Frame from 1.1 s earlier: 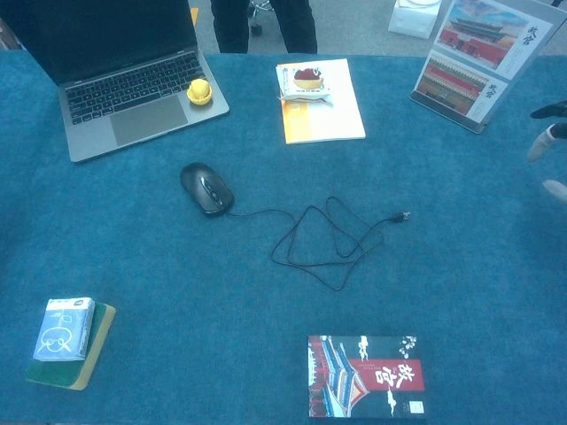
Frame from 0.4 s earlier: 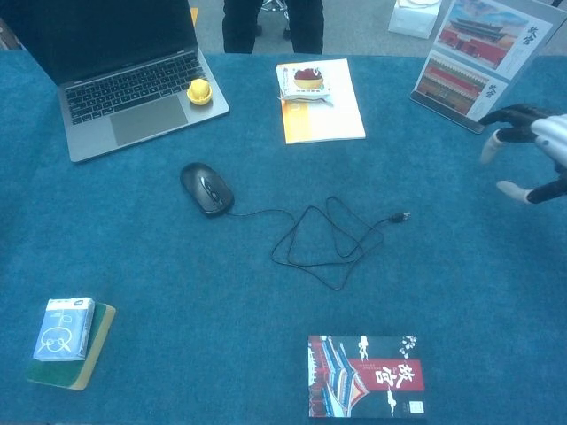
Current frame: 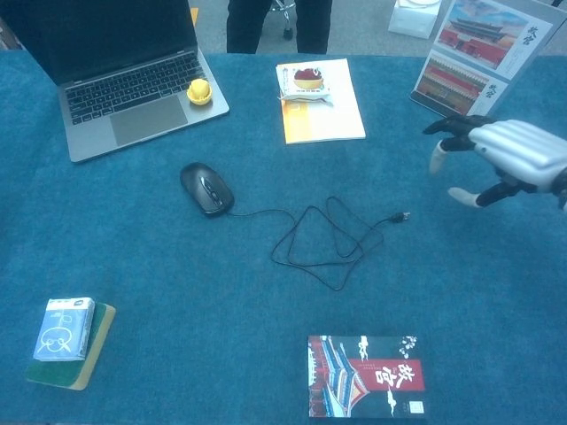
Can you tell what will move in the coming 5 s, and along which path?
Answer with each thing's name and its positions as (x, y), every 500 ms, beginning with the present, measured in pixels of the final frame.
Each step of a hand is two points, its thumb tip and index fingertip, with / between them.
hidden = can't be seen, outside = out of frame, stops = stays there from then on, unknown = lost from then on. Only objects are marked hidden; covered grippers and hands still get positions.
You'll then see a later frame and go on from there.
black USB plug: (400, 217) (400, 217) (400, 217) (400, 217) (400, 217) (401, 218) (406, 221) (411, 211) (425, 159) (423, 112) (398, 112)
thin black mouse cable: (322, 237) (322, 237) (322, 237) (322, 237) (322, 237) (323, 237) (325, 240) (328, 240) (337, 217) (339, 196) (328, 197)
right robot hand: (450, 191)/(433, 172) (421, 215)/(402, 197) (414, 217)/(397, 203) (407, 221)/(391, 207) (404, 224)/(390, 211) (403, 225)/(392, 215) (407, 227)/(399, 219) (410, 216)/(406, 208) (424, 166)/(420, 157) (422, 120)/(418, 109) (397, 119)/(393, 108)

